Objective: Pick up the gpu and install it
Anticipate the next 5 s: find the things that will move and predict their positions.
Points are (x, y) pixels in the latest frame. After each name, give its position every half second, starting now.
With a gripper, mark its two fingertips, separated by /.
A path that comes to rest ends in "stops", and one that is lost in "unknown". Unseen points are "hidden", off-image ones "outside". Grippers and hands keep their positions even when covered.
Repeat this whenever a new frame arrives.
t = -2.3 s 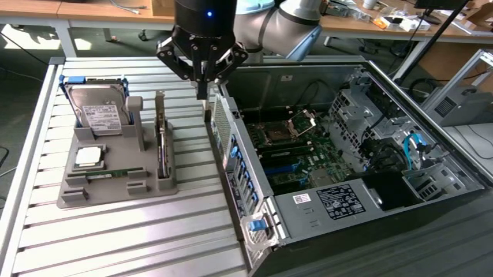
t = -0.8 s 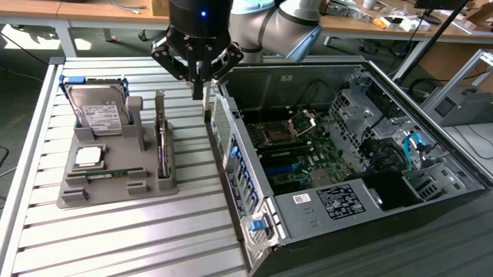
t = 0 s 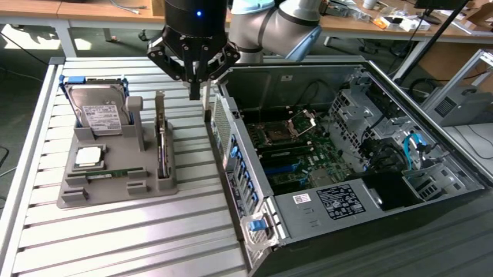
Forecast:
gripper: (194, 96)/(194, 96) (192, 97)/(191, 97) (189, 97)/(189, 97) (187, 97)/(187, 97) (185, 97)/(185, 97) (183, 97)/(183, 97) (181, 97)/(181, 97) (178, 97)/(178, 97) (176, 98)/(176, 98) (171, 98)/(171, 98) (169, 98)/(169, 98)

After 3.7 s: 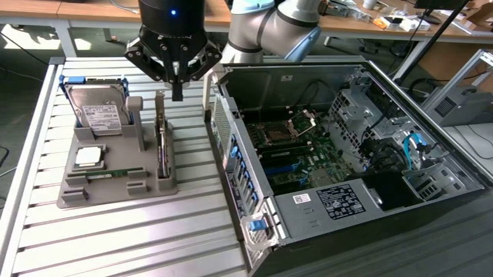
gripper: (177, 97)/(177, 97) (174, 98)/(174, 98) (170, 98)/(170, 98) (168, 98)/(168, 98) (166, 98)/(166, 98) (161, 98)/(161, 98) (157, 99)/(157, 99) (152, 99)/(152, 99) stops

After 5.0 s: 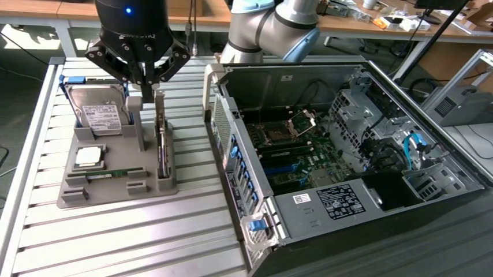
gripper: (149, 99)/(149, 99) (149, 99)/(149, 99) (153, 99)/(144, 100) (159, 99)/(137, 99) (159, 99)/(137, 99) (159, 100)/(137, 100) (159, 101)/(137, 101) (159, 101)/(138, 102) stops

